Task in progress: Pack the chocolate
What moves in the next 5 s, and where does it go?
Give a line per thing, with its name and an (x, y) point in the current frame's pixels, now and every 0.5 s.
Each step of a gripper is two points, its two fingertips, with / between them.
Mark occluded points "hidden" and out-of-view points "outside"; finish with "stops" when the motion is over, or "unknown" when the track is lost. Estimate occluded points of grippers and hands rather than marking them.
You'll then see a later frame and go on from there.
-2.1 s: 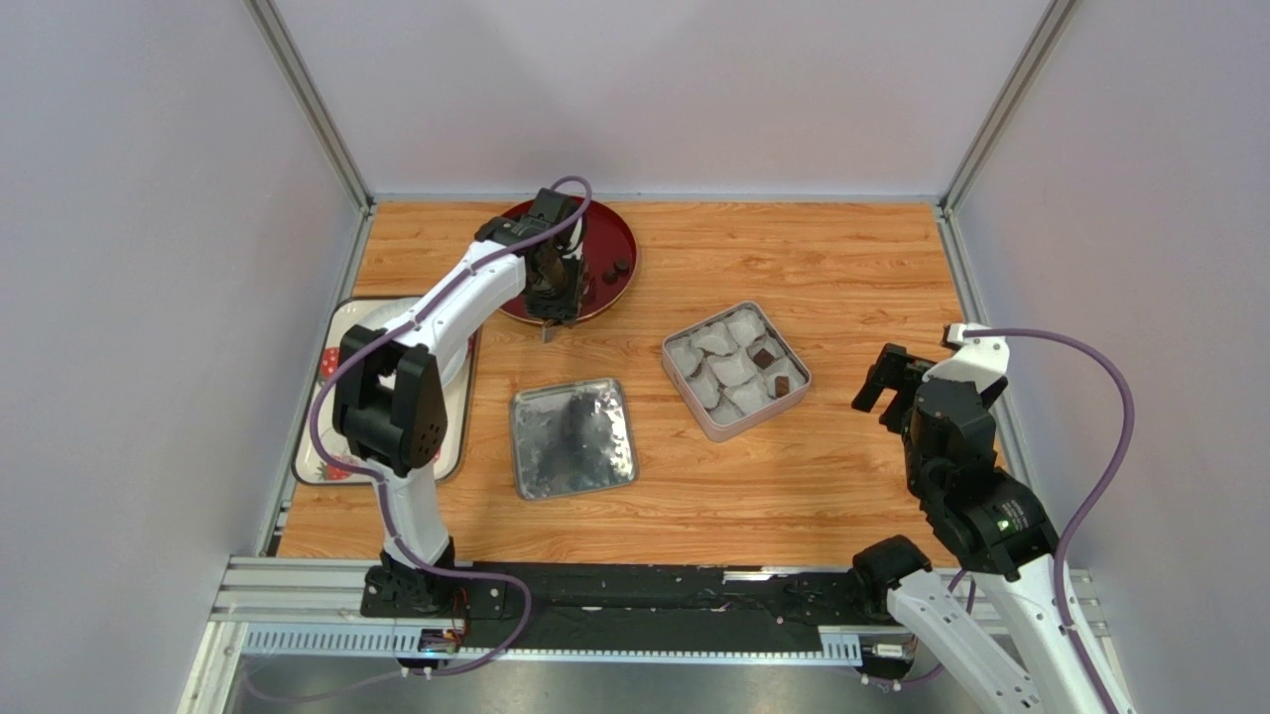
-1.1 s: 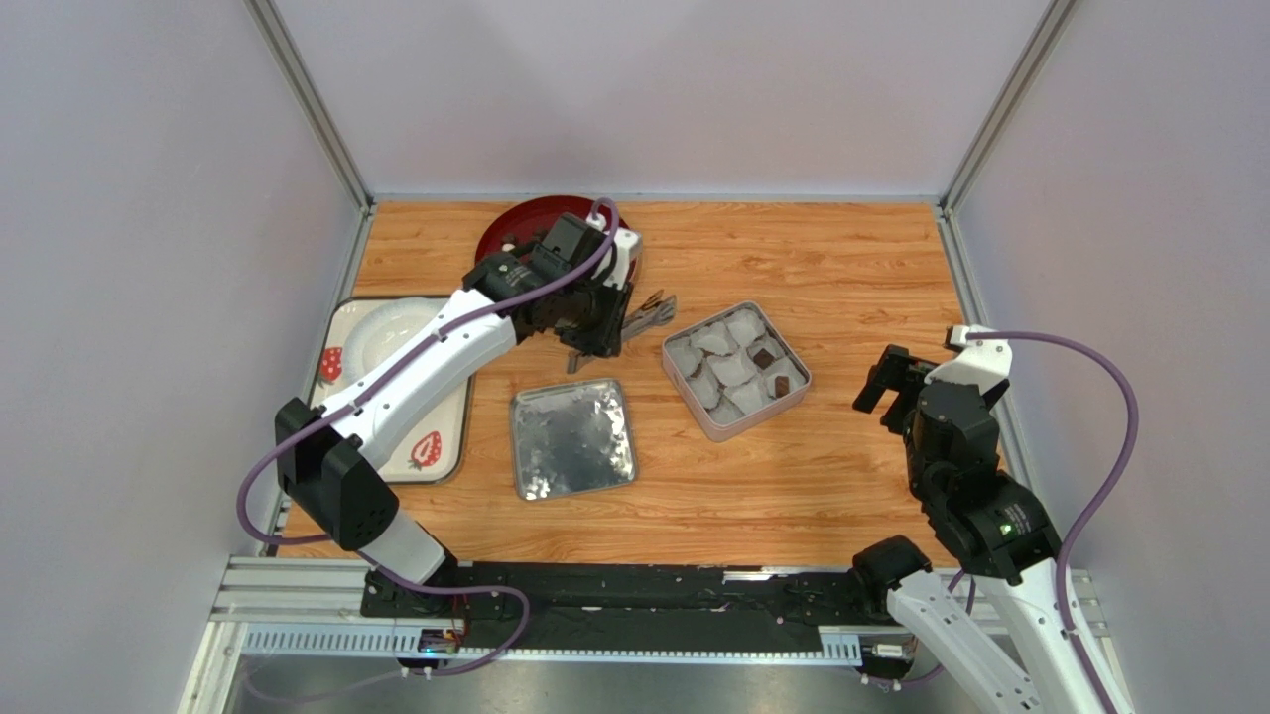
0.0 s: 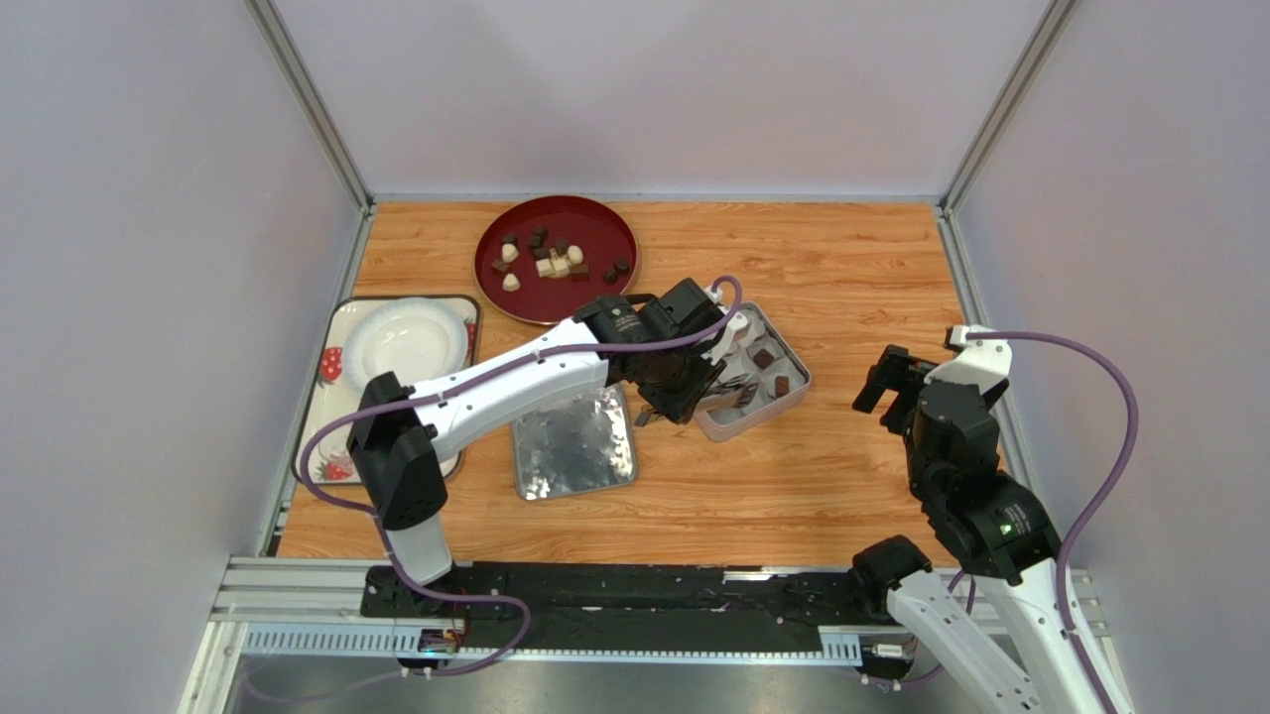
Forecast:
metal tongs: (698, 401) (701, 397) (696, 382) (646, 342) (555, 300) (526, 277) (532, 264) (536, 272) (535, 290) (533, 299) (549, 314)
robot's left gripper: (677, 410)/(688, 420) (682, 404)/(696, 416) (684, 401)/(696, 412) (628, 341)/(641, 347) (546, 314)/(560, 316) (513, 301)/(530, 300) (521, 283)/(539, 282) (526, 288)/(545, 286) (523, 306)/(542, 304) (522, 320)/(535, 318) (526, 326)/(539, 326)

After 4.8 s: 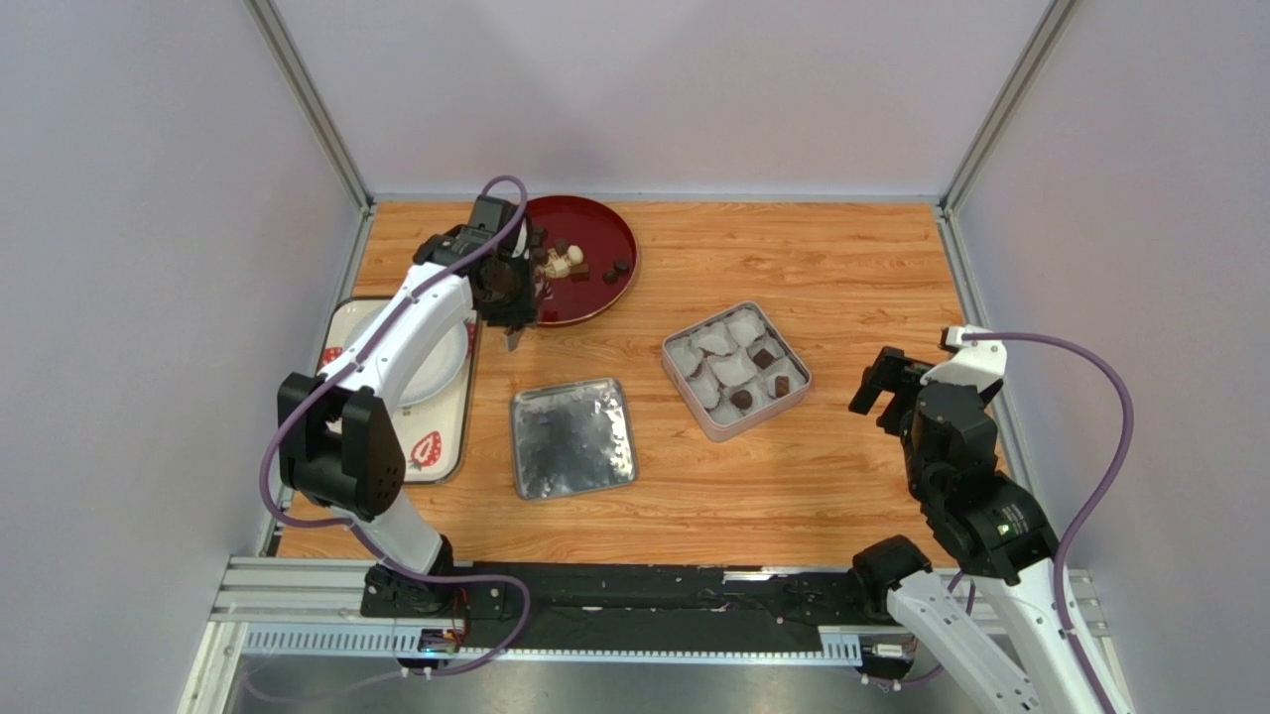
metal tongs: (530, 305) (592, 332) (656, 374) (675, 401) (679, 410) (679, 411) (633, 353) (538, 314) (499, 300) stops
white chocolate: hidden hidden (718, 353) (733, 392) (729, 407) (719, 412) stops
robot's left gripper: (520, 325)/(532, 324) (571, 340)/(584, 343) (629, 382)/(639, 390) (650, 414)/(659, 424) (650, 419)/(660, 430) (648, 420)/(660, 432) (628, 370)/(638, 378) (524, 332)/(538, 334) (488, 322)/(505, 320) stops

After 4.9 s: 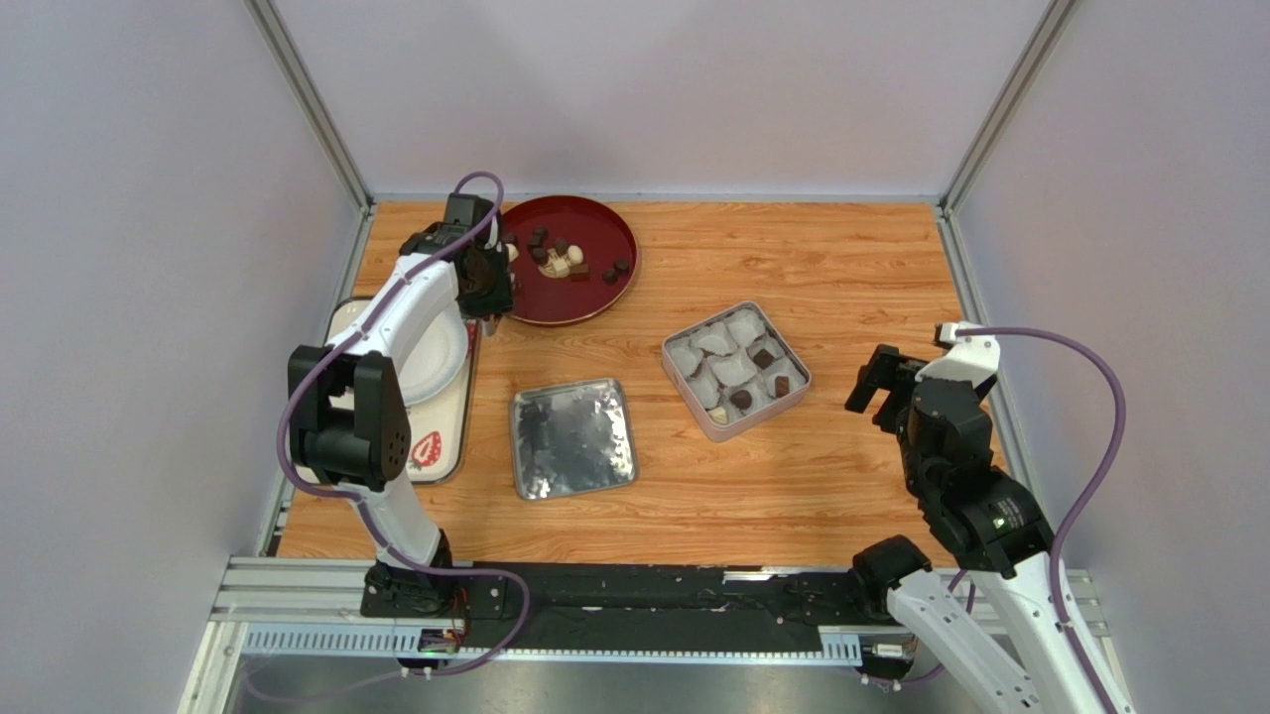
metal tongs: (500, 299) (502, 301) (539, 309) (619, 305) (682, 313) (704, 326) (704, 329) (704, 326) (668, 292) (591, 278) (577, 280)
white chocolate: (510, 282) (515, 282) (564, 283) (660, 277) (729, 290) (746, 314) (741, 328) stops
robot's left gripper: (489, 316)/(507, 314) (495, 319)/(509, 317) (518, 318)/(531, 318) (599, 323)/(611, 326) (667, 328)/(678, 333) (685, 342)/(696, 347) (685, 343)/(700, 349) (687, 338)/(702, 345) (664, 306)/(674, 310) (573, 296)/(584, 297) (565, 298)/(579, 300)

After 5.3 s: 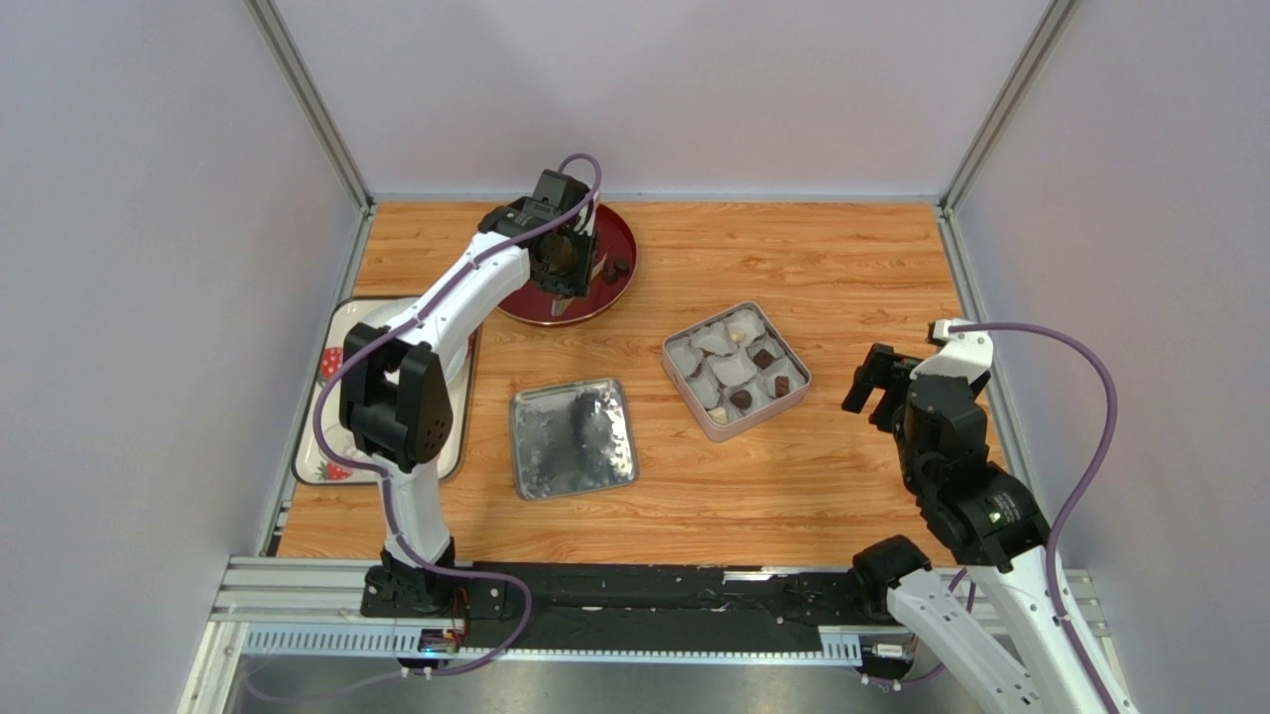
metal tongs: (581, 282) (585, 290) (585, 299) (574, 296) (604, 308) (661, 344) (682, 373) (684, 375) (679, 362) (622, 318) (594, 285)
dark chocolate: (609, 276) (609, 276) (609, 276) (598, 274) (642, 282) (710, 325) (729, 360) (727, 372) stops
robot's left gripper: (568, 292)/(584, 295) (572, 302)/(589, 305) (574, 309)/(588, 312) (562, 306)/(575, 309) (590, 320)/(603, 323) (649, 359)/(660, 366) (663, 383)/(675, 391) (666, 384)/(681, 393) (664, 376)/(678, 385) (616, 323)/(629, 328) (571, 303)/(584, 305)

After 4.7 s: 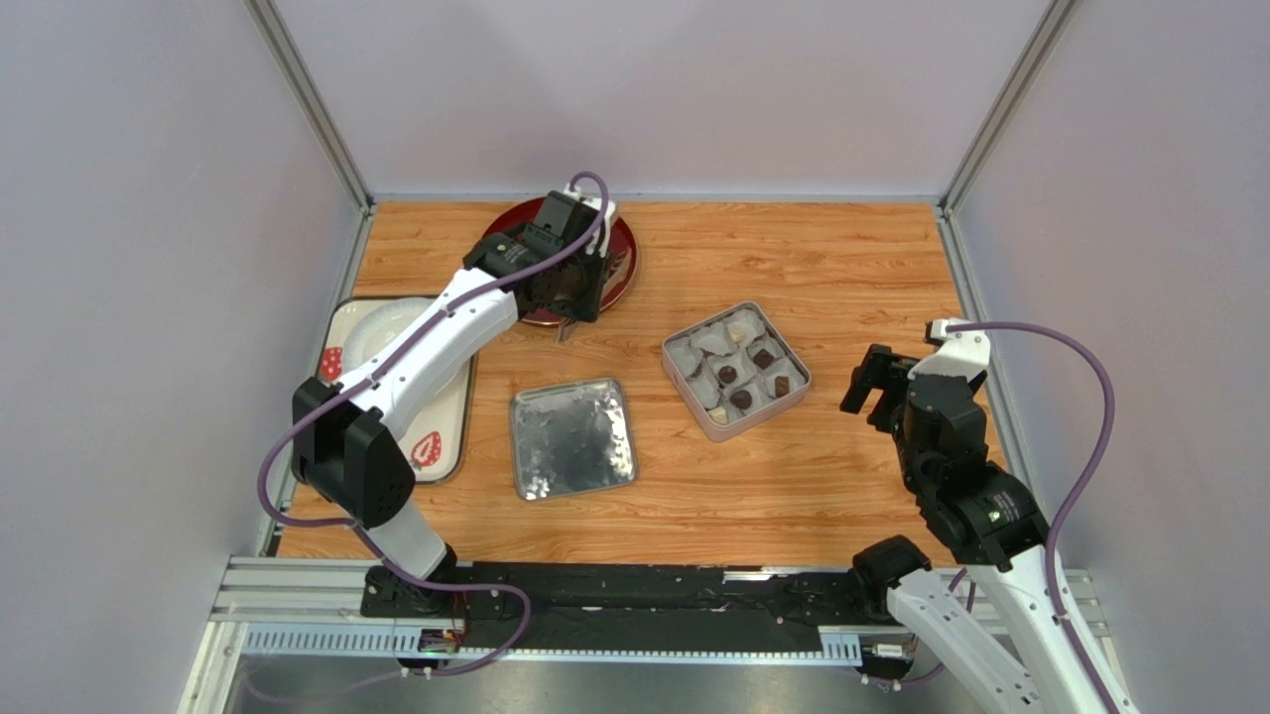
metal tongs: (591, 296) (595, 277) (602, 269) (603, 283) (594, 285) (588, 274) (589, 275) (593, 286) (586, 291) (600, 303) (623, 331)
dark chocolate: (621, 266) (621, 266) (621, 266) hidden hidden (607, 264) (607, 264) (607, 264) (607, 267) (634, 275) (666, 302)
robot's left gripper: (585, 310)/(598, 313) (576, 295)/(589, 297) (596, 281)/(608, 283) (596, 296)/(608, 298) (581, 301)/(594, 304) (571, 283)/(589, 286) (572, 288)/(590, 290) (575, 298)/(592, 300) (573, 310)/(585, 312) (586, 313)/(599, 316) (604, 341)/(617, 346)

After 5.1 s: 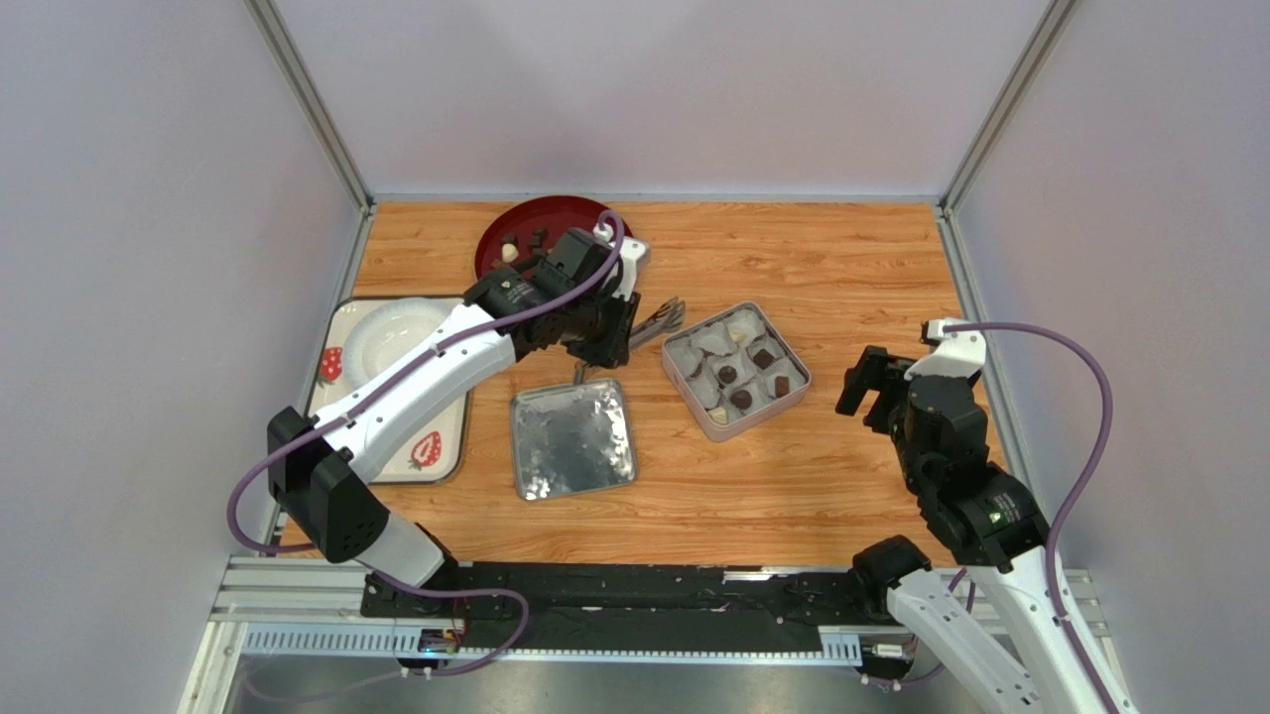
metal tongs: (629, 341) (655, 374) (663, 391) (663, 399) (663, 394) (651, 368) (572, 313) (542, 274) (544, 265) (550, 275) (550, 280)
dark chocolate: (675, 311) (703, 346) (704, 367) (702, 378) (702, 393) stops
robot's left gripper: (614, 355)/(626, 359) (639, 387)/(650, 392) (649, 407)/(661, 413) (646, 414)/(661, 420) (646, 414)/(663, 422) (642, 388)/(655, 393) (561, 329)/(575, 330) (533, 303)/(550, 301) (540, 285)/(558, 283) (542, 295)/(559, 293) (540, 302)/(554, 300)

